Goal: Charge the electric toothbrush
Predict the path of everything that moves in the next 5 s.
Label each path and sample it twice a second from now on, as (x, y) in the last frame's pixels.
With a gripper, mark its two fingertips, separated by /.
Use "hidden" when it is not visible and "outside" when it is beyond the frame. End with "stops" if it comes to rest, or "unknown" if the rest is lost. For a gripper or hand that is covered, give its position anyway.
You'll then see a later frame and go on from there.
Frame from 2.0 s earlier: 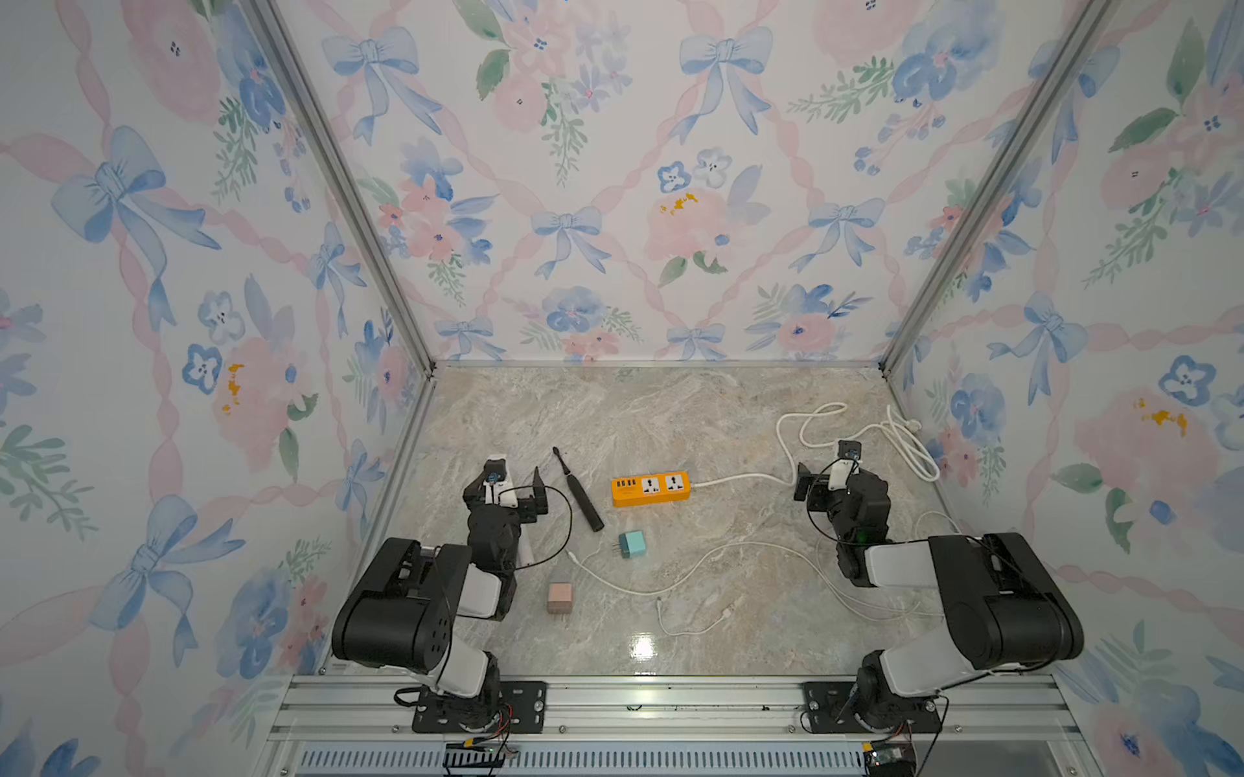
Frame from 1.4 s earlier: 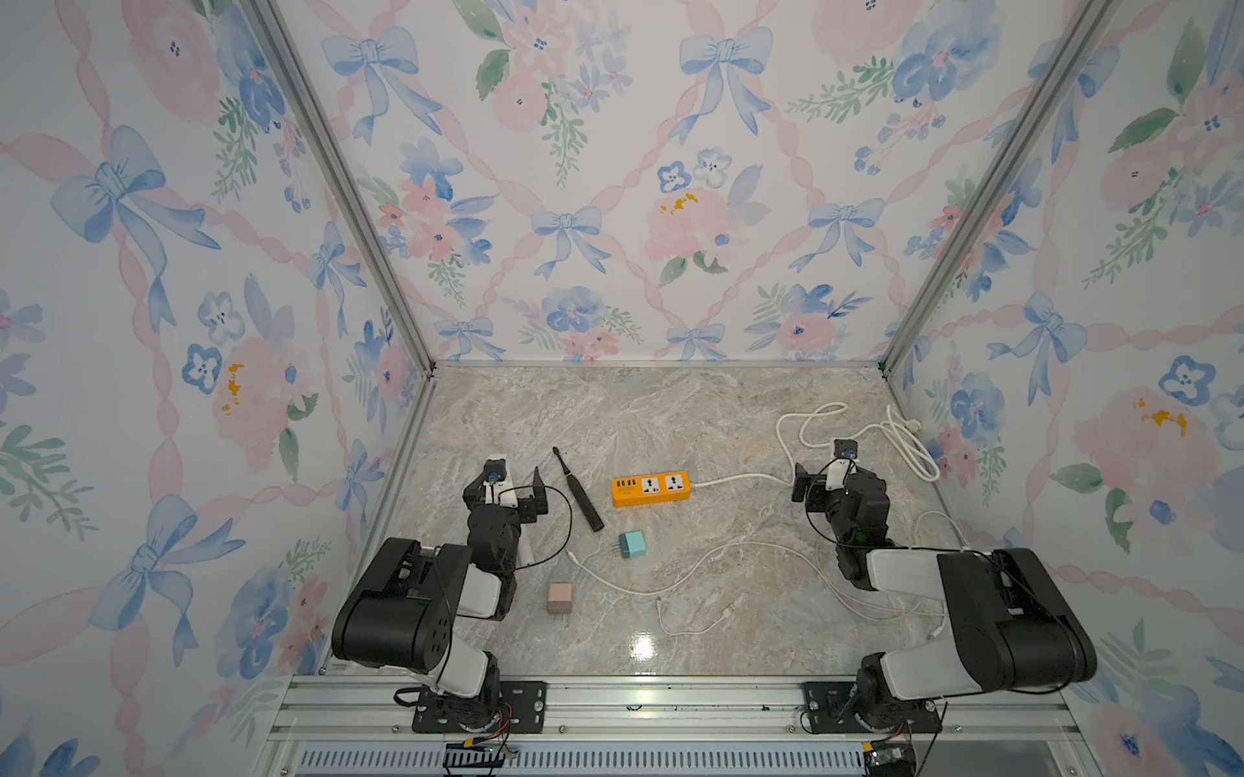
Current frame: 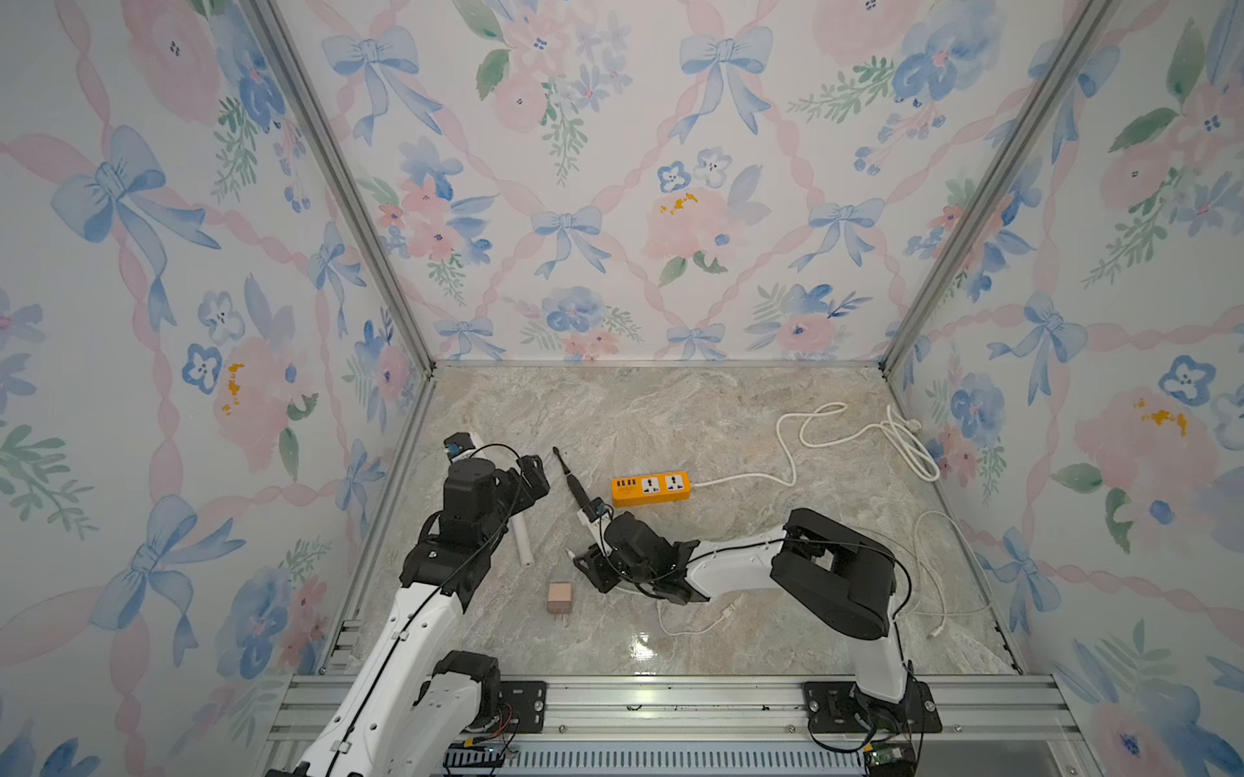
pink charger cube: (560, 598) (560, 598) (560, 598) hidden hidden hidden hidden hidden (659, 480) stops
thin white USB charging cable: (781, 550) (792, 553) (805, 558) (820, 568) (821, 570) (823, 573) (826, 577) (818, 579) (811, 581) stops
robot's left gripper: (494, 483)/(538, 459) (494, 483)/(538, 460) (542, 504)/(585, 492) (541, 603)/(588, 593) (540, 595)/(572, 589) (554, 600)/(573, 597) (615, 464)/(636, 473) (638, 454)/(647, 473) (658, 468)/(661, 484) stops
robot's right gripper: (574, 563)/(588, 552) (569, 558)/(574, 554) (633, 487)/(634, 487) (681, 476)/(682, 476) (683, 480)/(684, 480) (687, 478)/(688, 478) (721, 449)/(722, 450) (712, 470)/(712, 470) (689, 488)/(689, 488) (688, 482)/(688, 483) (680, 489)/(680, 490)

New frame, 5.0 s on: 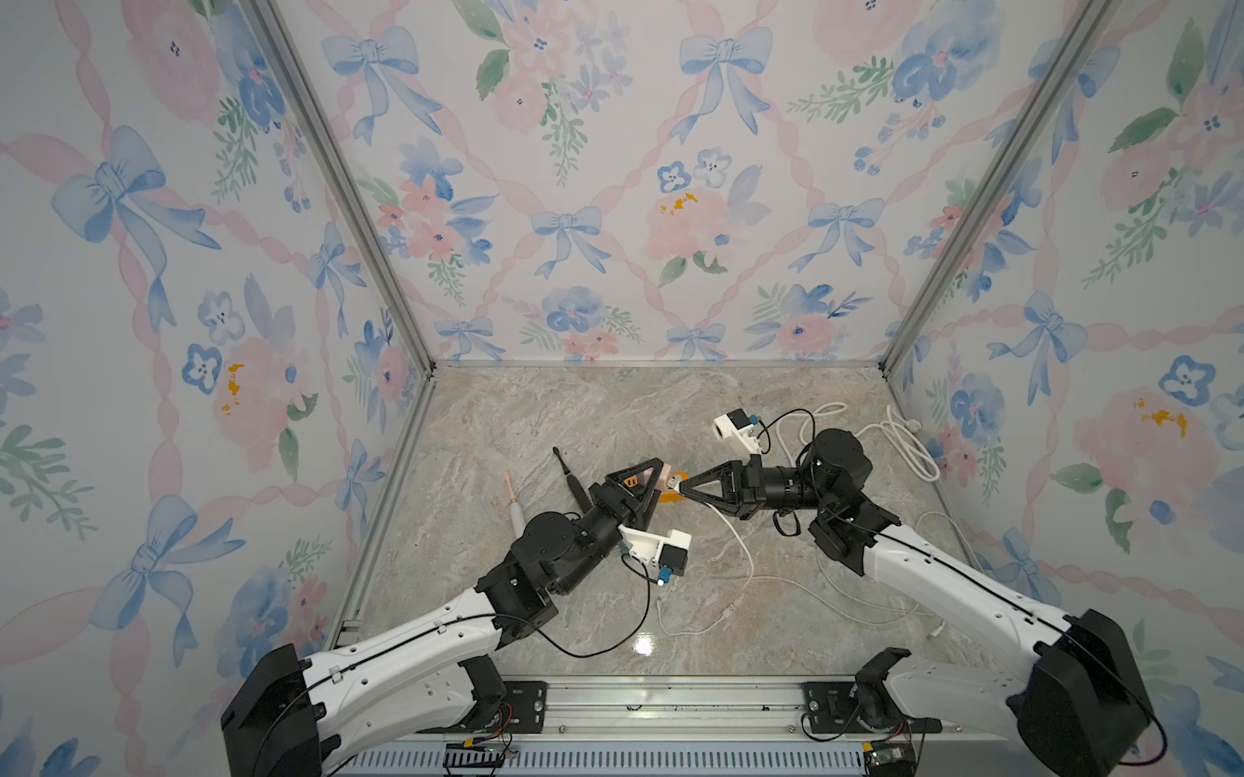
pink charger cube: (665, 474) (667, 480) (667, 480) (672, 483) (678, 485) (686, 494) (703, 515) (698, 497) hidden hidden (671, 517)
robot's left gripper: (662, 464)/(663, 478) (665, 471)/(665, 484) (665, 471)/(666, 485) (666, 473)/(666, 487) (669, 476)/(667, 490) (685, 477)/(682, 491) (709, 500)/(706, 520) (682, 489)/(682, 515) (693, 515)/(691, 542) (695, 523)/(694, 550) (673, 506)/(674, 530)
robot's right gripper: (680, 489)/(680, 490) (684, 490)/(684, 490) (683, 489)/(683, 490) (683, 492)/(682, 493) (685, 495)/(684, 496) (696, 502)/(696, 503) (727, 468)/(728, 467) (753, 515)/(754, 513) (749, 520)/(749, 518) (722, 529)/(721, 527) (750, 474)/(751, 473)

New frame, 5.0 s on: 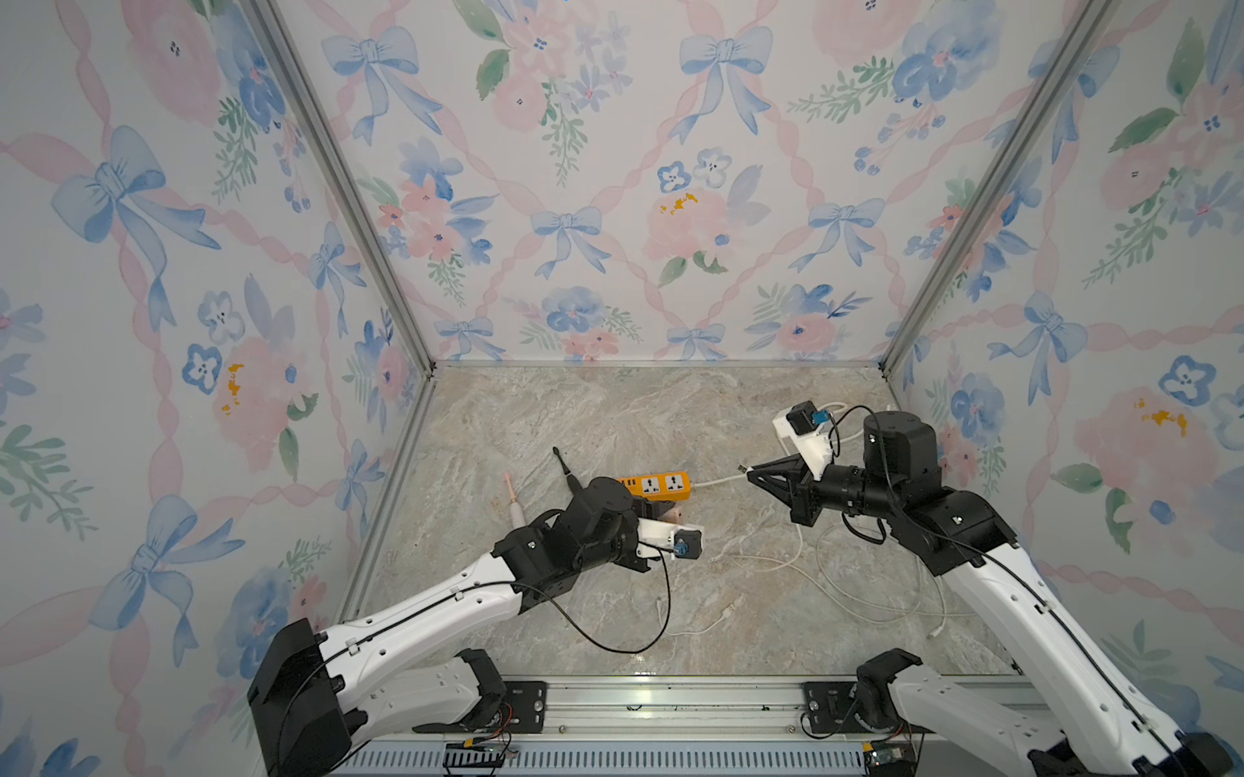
robot's left gripper: (673, 506)/(674, 530) (705, 528)/(704, 550) (690, 540)/(689, 561) (681, 497)/(690, 539) (671, 531)/(712, 540) (658, 534)/(699, 542) (629, 516)/(670, 528) (645, 481)/(676, 522) (651, 505)/(654, 544) (654, 530)/(654, 547) (676, 504)/(680, 523)
robot's right gripper: (750, 474)/(751, 473) (764, 479)/(765, 479) (770, 486)/(771, 486) (772, 489)/(772, 489) (774, 492)/(775, 492) (774, 492)/(775, 492) (773, 491)/(774, 492) (773, 482)/(774, 482) (775, 475)/(776, 475) (772, 485)/(773, 485) (768, 490)/(768, 490)

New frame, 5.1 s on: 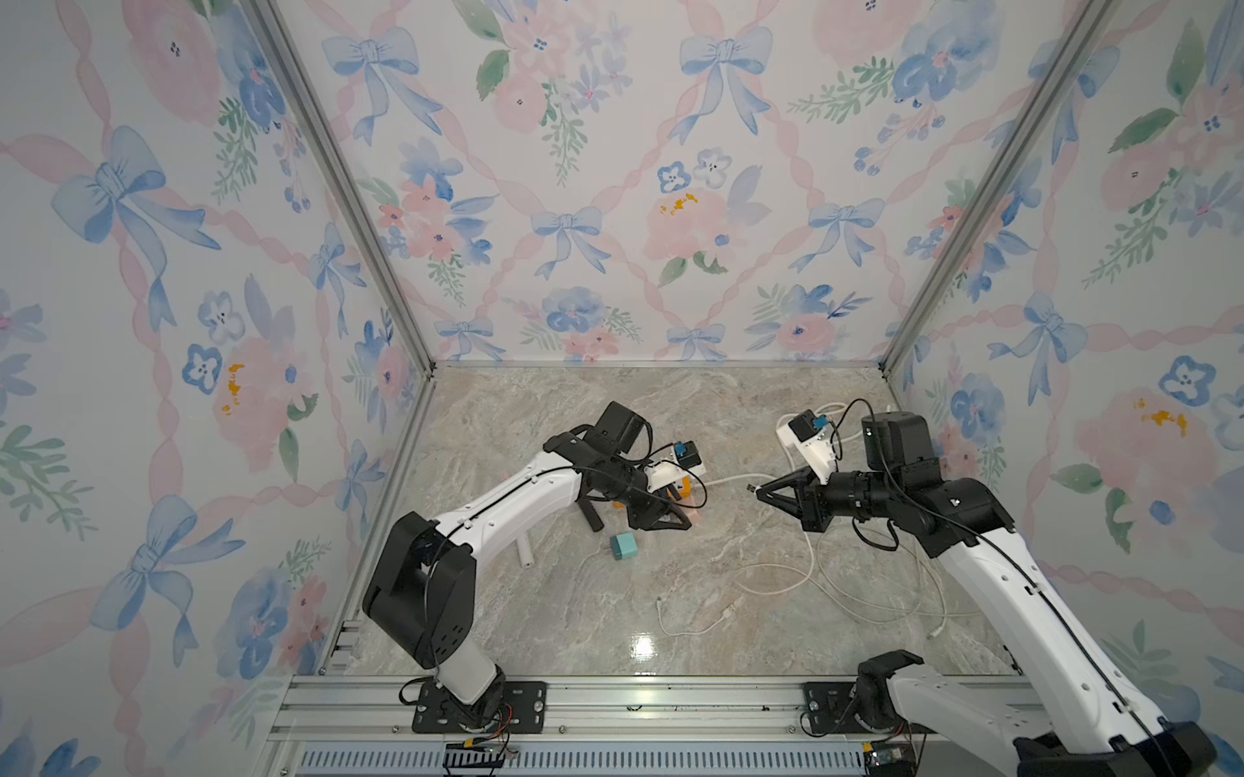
pink charger cube: (682, 519) (692, 528) hidden hidden hidden hidden hidden hidden (671, 476) (682, 480) (684, 476)
robot's left gripper: (684, 508)/(688, 525) (684, 525)/(691, 537) (680, 539)/(688, 557) (662, 507)/(677, 544) (662, 519)/(673, 554) (668, 517)/(675, 547) (679, 523)/(684, 541) (663, 514)/(669, 535) (657, 457)/(662, 481) (685, 468)/(685, 487) (691, 469)/(689, 486)
robot's right gripper: (759, 493)/(759, 493) (735, 527)/(735, 526) (763, 502)/(764, 501) (765, 495)/(766, 495) (770, 500)/(771, 499) (771, 500)/(773, 500) (772, 501)/(773, 500) (788, 488)/(789, 488) (741, 488)/(741, 488) (717, 472)/(717, 473) (708, 486)/(708, 486)

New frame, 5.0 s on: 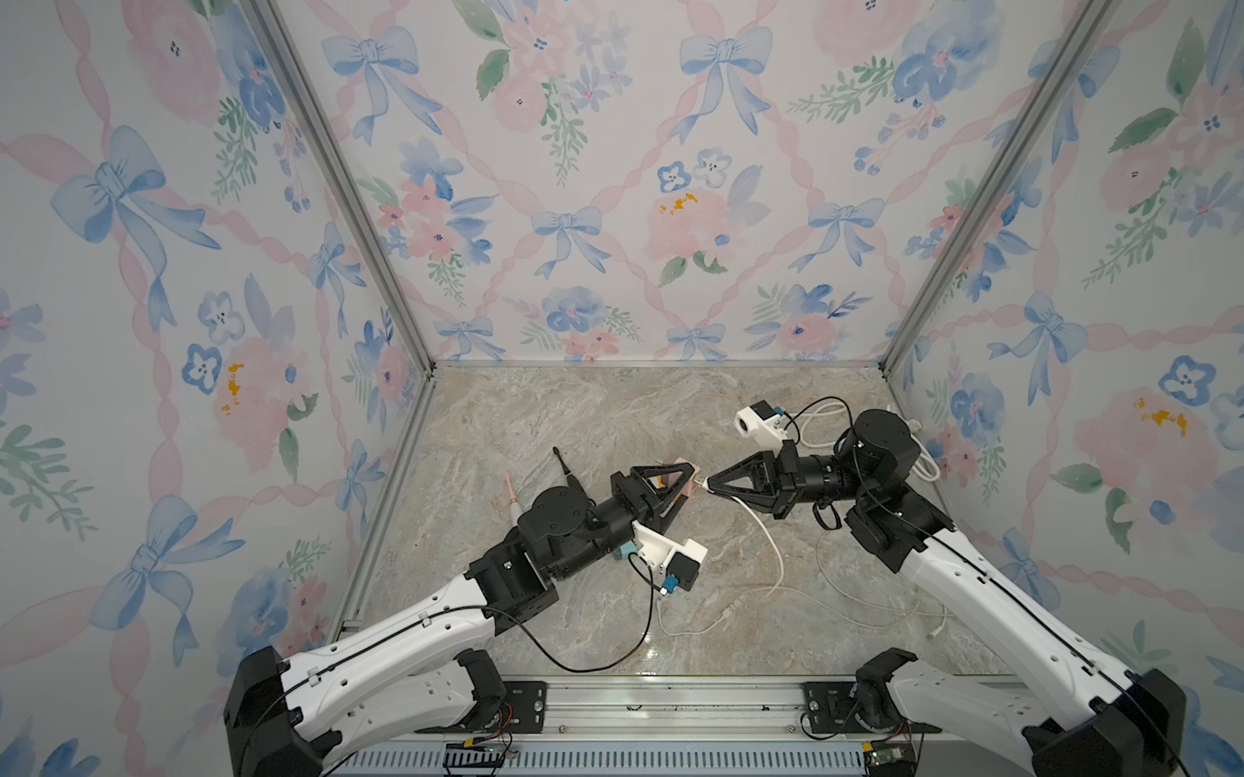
pink charger cube: (684, 476) (686, 476) (686, 474) (686, 470) (688, 472) (692, 478) (692, 480) (692, 480) (701, 502) hidden hidden
thin white USB charging cable: (801, 573) (801, 573) (801, 573) (801, 573) (801, 574) (803, 575) (803, 575) (804, 574) (808, 582) (818, 585) (824, 585)
robot's left gripper: (691, 469)/(689, 486) (691, 467)/(690, 485) (692, 466)/(691, 484) (691, 464)/(690, 480) (694, 465)/(692, 481) (700, 475)/(697, 491) (703, 479)/(700, 495) (703, 475)/(700, 490) (708, 490)/(708, 512) (712, 494)/(722, 516) (693, 534)/(704, 552)
robot's right gripper: (708, 486)/(708, 486) (707, 486)/(707, 487) (708, 485)/(708, 486) (706, 481)/(705, 482) (709, 478)/(708, 479) (712, 487)/(711, 488) (708, 487)/(708, 488) (706, 475)/(705, 479) (792, 449)/(798, 466) (830, 446)/(856, 469) (871, 456)/(902, 490)

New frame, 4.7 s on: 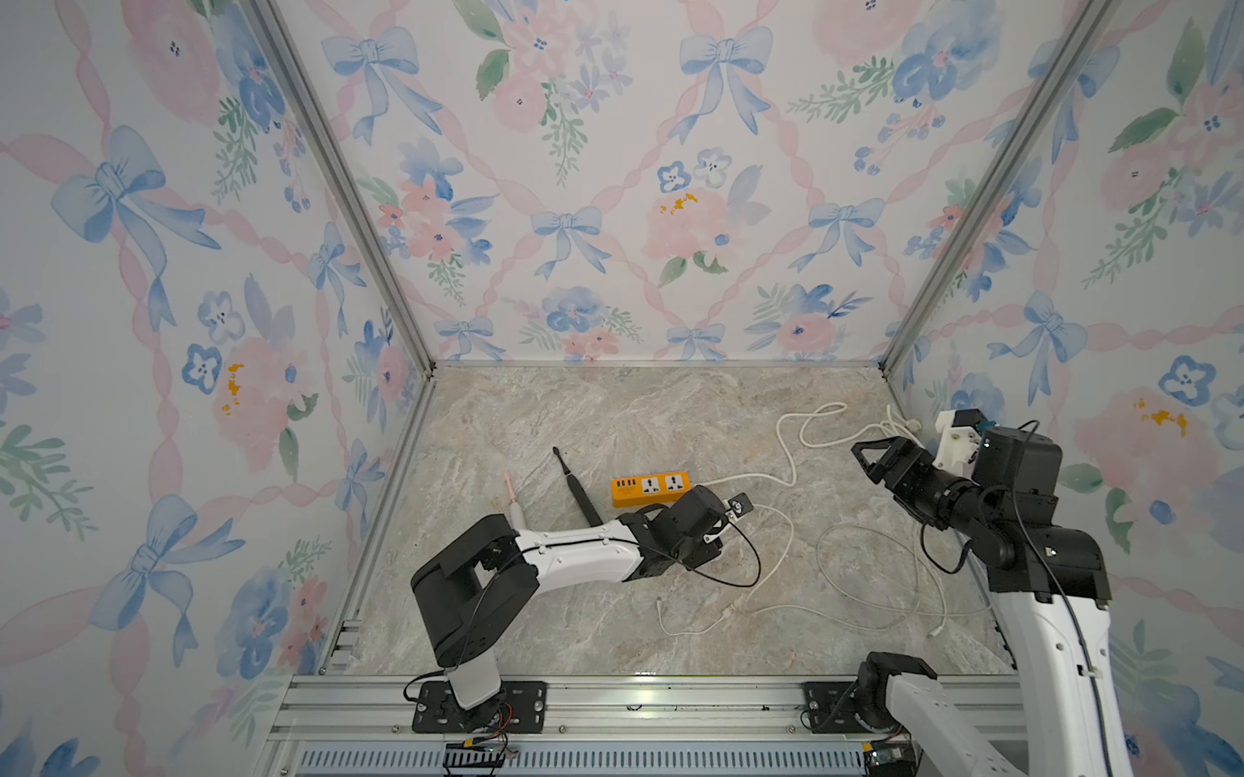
thin white USB charging cable: (822, 587) (825, 584) (826, 583) (826, 583) (826, 583) (824, 583) (795, 584) (800, 574) stops
robot's left gripper: (704, 516)/(715, 535) (687, 527)/(706, 555) (680, 477)/(717, 514) (685, 479)/(723, 516) (685, 479)/(723, 515) (682, 477)/(721, 512) (668, 441)/(709, 471) (773, 453)/(799, 505) (783, 450)/(789, 485) (780, 449)/(783, 469) (783, 450)/(783, 453)
robot's right gripper: (856, 447)/(885, 474) (887, 472)/(919, 511) (926, 598)/(934, 624) (939, 623)/(945, 647) (931, 623)/(935, 639) (931, 622)/(932, 623) (851, 503)/(852, 504) (857, 461)/(858, 462) (791, 457)/(792, 458) (785, 446)/(785, 447) (785, 446)/(785, 447)

